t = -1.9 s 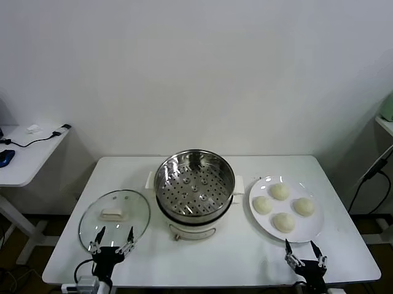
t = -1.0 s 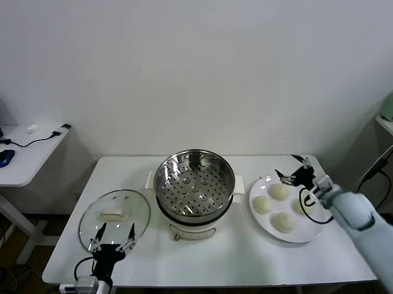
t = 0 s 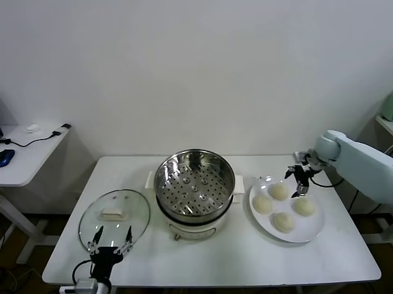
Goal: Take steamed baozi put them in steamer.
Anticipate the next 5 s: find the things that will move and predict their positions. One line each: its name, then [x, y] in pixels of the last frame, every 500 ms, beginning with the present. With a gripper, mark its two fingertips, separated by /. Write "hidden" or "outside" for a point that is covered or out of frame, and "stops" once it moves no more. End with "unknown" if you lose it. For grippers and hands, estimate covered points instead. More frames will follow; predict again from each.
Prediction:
white baozi: [279, 191] [279, 190] [279, 188] [273, 186] [243, 178] [214, 169] [200, 169] [196, 172] stops
robot's right gripper: [285, 180]/[291, 199] [282, 183]/[286, 201] [279, 184]/[282, 199] [279, 172]/[283, 187] [231, 144]/[243, 159] [196, 162]/[214, 170] [191, 167]/[209, 172] [187, 171]/[207, 176] [193, 158]/[214, 166] [251, 152]/[267, 169] [270, 183]/[277, 204]

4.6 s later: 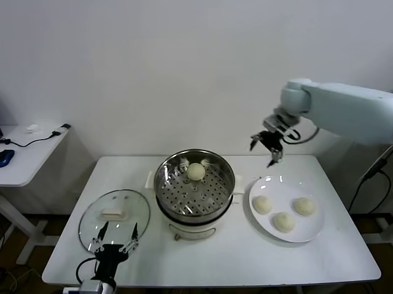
white baozi: [263, 205] [263, 205] [262, 205] [253, 195] [238, 179] [222, 163] [191, 169] [176, 182] [174, 186] stops
robot's left gripper: [107, 220]/[135, 221] [106, 220]/[134, 221] [107, 221]/[135, 222] [108, 221]/[135, 222] [112, 221]/[139, 222] [115, 219]/[143, 221] [115, 219]/[143, 221] [115, 219]/[143, 221] [115, 218]/[143, 220] [117, 216]/[144, 218] [118, 215]/[145, 217]
robot's right gripper: [259, 159]/[273, 178] [270, 187]/[276, 208] [265, 194]/[268, 214] [264, 197]/[265, 212] [270, 183]/[273, 198] [234, 148]/[236, 165] [188, 166]/[189, 183] [178, 177]/[179, 193] [176, 174]/[178, 196] [209, 152]/[214, 174] [279, 180]/[286, 202]

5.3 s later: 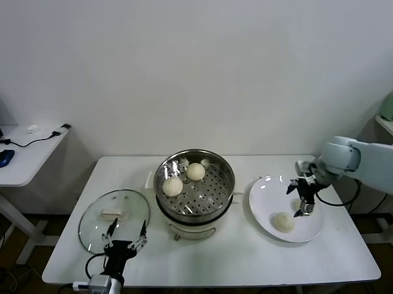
white baozi: [284, 222] [284, 222] [283, 222] [284, 216] [248, 205] [212, 194] [194, 199] [191, 207] stops
robot's right gripper: [290, 198]/[296, 221] [289, 209]/[293, 231] [283, 212]/[286, 233] [284, 209]/[287, 223] [254, 158]/[262, 172] [197, 179]/[213, 187] [184, 204]/[201, 207] [178, 210]/[202, 212] [193, 184]/[218, 190] [266, 151]/[283, 169] [306, 180]/[315, 200]

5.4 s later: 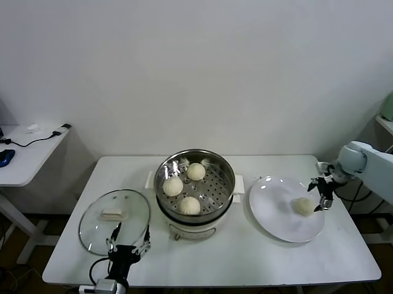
white baozi: [304, 206] [303, 206] [298, 196] [286, 171] [225, 159] [211, 183] [215, 189] stops
robot's left gripper: [120, 221]/[147, 224] [120, 221]/[147, 223] [120, 221]/[147, 223] [123, 220]/[150, 223] [123, 219]/[150, 222] [122, 219]/[150, 222] [124, 219]/[151, 222] [123, 219]/[150, 222] [117, 216]/[144, 219] [105, 211]/[134, 213] [90, 206]/[119, 211]
robot's right gripper: [309, 193]/[315, 213] [304, 197]/[308, 216] [303, 197]/[306, 212] [281, 163]/[285, 178] [223, 154]/[226, 171] [212, 176]/[215, 192] [215, 181]/[219, 199] [207, 166]/[209, 187] [223, 112]/[211, 131] [279, 125]/[258, 135] [310, 190]/[287, 191]

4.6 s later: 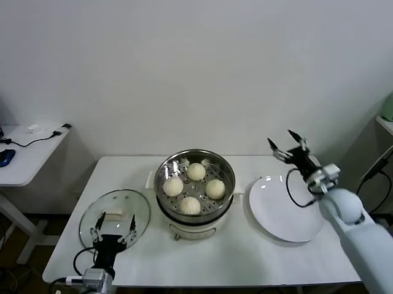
glass lid with white handle: [114, 222] [114, 222] [114, 222] [114, 222] [114, 222] [111, 220] [108, 217] [93, 202] [110, 187] [146, 182] [185, 180]
robot's left gripper: [104, 211]/[133, 213] [87, 205]/[114, 211] [99, 211]/[111, 223] [106, 204]/[113, 217] [107, 200]/[111, 211] [110, 204]/[111, 208] [107, 202]/[108, 203] [82, 185]/[83, 187] [96, 166]/[97, 167] [143, 159]/[144, 160] [179, 157]/[180, 159]
robot's right gripper: [291, 135]/[269, 143] [311, 199]/[288, 199] [315, 224]/[292, 221] [316, 231]/[293, 227] [319, 234]/[295, 229] [317, 236]/[293, 232] [314, 238]/[291, 234] [315, 238]/[291, 234] [313, 237]/[288, 234] stops

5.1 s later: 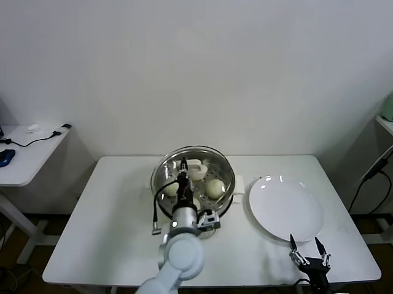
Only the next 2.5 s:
robot's left gripper: [184, 157]/[184, 159] [193, 160]/[194, 162] [188, 162]/[188, 164] [188, 162]/[189, 169] [179, 157]/[188, 174] [146, 151]/[172, 164]
robot's right gripper: [313, 238]/[288, 235] [313, 238]/[288, 236] [311, 238]/[286, 237] [308, 238]/[284, 237] [307, 237]/[282, 236] [312, 229]/[287, 228]

